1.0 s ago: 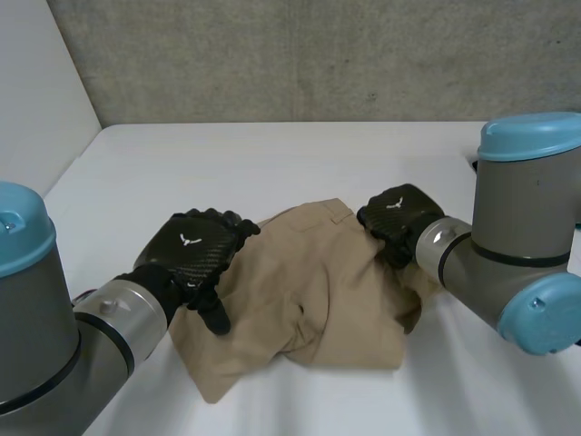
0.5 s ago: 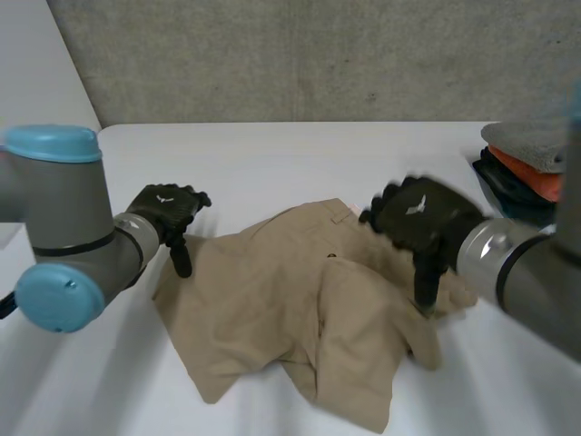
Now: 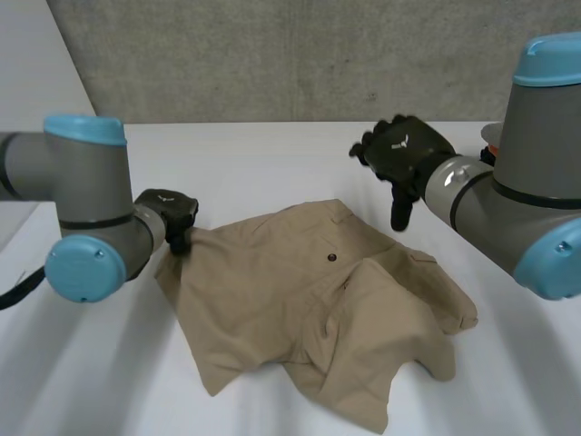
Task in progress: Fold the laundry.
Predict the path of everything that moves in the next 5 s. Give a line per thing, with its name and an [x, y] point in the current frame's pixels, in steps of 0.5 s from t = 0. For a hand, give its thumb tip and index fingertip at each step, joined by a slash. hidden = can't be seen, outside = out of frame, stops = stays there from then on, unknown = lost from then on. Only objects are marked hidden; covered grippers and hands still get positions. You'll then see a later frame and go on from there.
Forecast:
tan shorts: [313, 302] [305, 306] [294, 272] [276, 91] [276, 97] [281, 150] [286, 203] [301, 250] [305, 285] stops
left robot hand: [181, 252]/[193, 230] [174, 237]/[190, 210] [169, 225]/[187, 194] outside outside outside [182, 289]/[206, 230] [166, 337]/[210, 283] [176, 345]/[235, 286] [235, 213]/[272, 174] [239, 226]/[275, 197]
right robot hand: [399, 228]/[351, 153] [348, 231]/[305, 172] [308, 233]/[268, 187] outside outside outside [376, 278]/[360, 222] [429, 317]/[387, 268] [465, 343]/[407, 300] [450, 327]/[403, 286] [451, 328]/[404, 287]

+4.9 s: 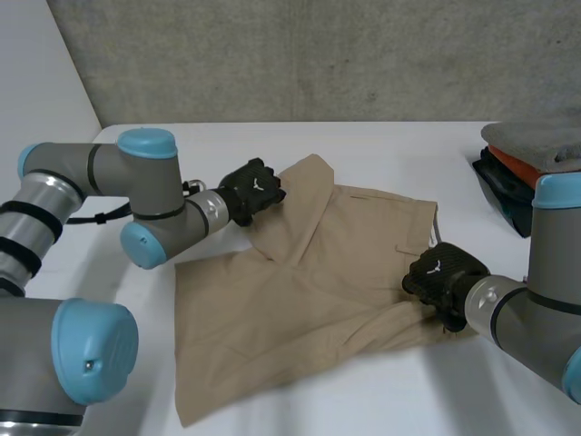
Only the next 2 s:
tan shorts: [302, 286] [299, 287] [293, 287] [296, 274] [298, 269]
left robot hand: [246, 223]/[281, 197] [213, 240]/[248, 197] [184, 253]/[215, 195] [181, 378]/[220, 302] [209, 381]/[241, 323]
right robot hand: [452, 328]/[406, 287] [447, 328]/[399, 285] [432, 323]/[385, 278] [401, 266]/[379, 233] [405, 250]/[390, 217]

